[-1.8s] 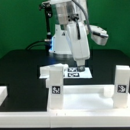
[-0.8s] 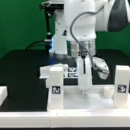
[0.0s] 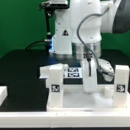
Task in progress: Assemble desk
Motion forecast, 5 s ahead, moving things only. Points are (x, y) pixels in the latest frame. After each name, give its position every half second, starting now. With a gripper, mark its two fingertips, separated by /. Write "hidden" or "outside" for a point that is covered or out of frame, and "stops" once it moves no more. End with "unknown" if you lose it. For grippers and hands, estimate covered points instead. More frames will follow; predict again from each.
white desk top with two attached legs: (88, 97) (89, 97) (90, 89) (96, 85) (102, 79) (98, 74) (84, 72) (73, 71) (75, 78) (80, 84) (84, 89)
gripper: (89, 91)/(89, 92) (88, 90)/(89, 91) (82, 79)/(83, 79) (81, 71)/(83, 71) (78, 72)/(80, 72) (75, 71)/(77, 71) (67, 74)/(68, 73) (65, 77)/(65, 76) (69, 86)/(68, 84) (81, 96)/(80, 94) (77, 98)/(77, 96)

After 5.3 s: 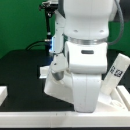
white desk top with two attached legs: (86, 91) (89, 93) (81, 97) stops
gripper: (81, 103)/(81, 101) (84, 106)/(84, 104) (82, 110)/(82, 101) (80, 107)/(81, 91) (77, 99)/(80, 85) (67, 67)/(80, 59) (65, 66)/(84, 61) (53, 46)/(77, 45) (52, 45)/(75, 45) (46, 50)/(66, 50) (46, 64)/(65, 64)

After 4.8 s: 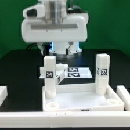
white desk leg: (55, 79) (55, 79) (54, 77) (46, 68) (31, 60) (23, 68) (15, 76) stops
gripper: (46, 54)/(66, 54) (44, 74)/(62, 74) (44, 79)/(61, 81) (48, 79)/(56, 79) (27, 61)/(35, 60) (14, 70)/(22, 70) (10, 76)/(17, 76) (7, 77)/(20, 77) (5, 74)/(22, 72) (1, 75)/(18, 73) (2, 77)/(19, 76)

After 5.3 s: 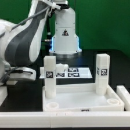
white desk leg: (15, 76) (15, 74) (13, 68) (11, 61) (12, 56) (22, 53) (52, 50) (83, 53) (93, 54) (106, 62) (117, 71)
gripper: (5, 78)/(22, 78) (10, 78)/(18, 78) (6, 64)/(14, 63) (4, 63)/(13, 63) (4, 53)/(14, 52) (13, 44)/(25, 43) (29, 41)/(41, 40) (69, 45)/(81, 44) (88, 44)/(101, 43) (111, 57)/(123, 57) (113, 60)/(125, 60)

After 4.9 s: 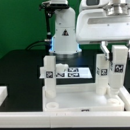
white desk top with two attached legs: (81, 96) (81, 96) (81, 96) (81, 96) (81, 96) (81, 96) (81, 96) (82, 95) (83, 96) (86, 97) (88, 98)
white desk leg: (117, 70) (117, 75) (117, 80) (116, 82) (116, 83) (116, 83) (116, 83) (115, 83) (116, 84) (118, 85) (120, 86)
gripper: (113, 60)/(125, 59) (113, 66)/(124, 65) (113, 69)/(124, 68) (112, 73)/(123, 73) (106, 74)/(129, 73) (108, 71)/outside (104, 71)/outside (111, 71)/(123, 72) (115, 72)/(124, 75) (113, 73)/(124, 77) (110, 70)/outside

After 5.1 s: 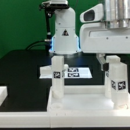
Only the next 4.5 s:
gripper: (109, 70)/outside (111, 70)/outside (117, 70)/(129, 71) (127, 70)/outside (124, 70)/outside (114, 71)/outside (112, 73)/outside (118, 73)/outside (118, 73)/(123, 76) (117, 72)/outside

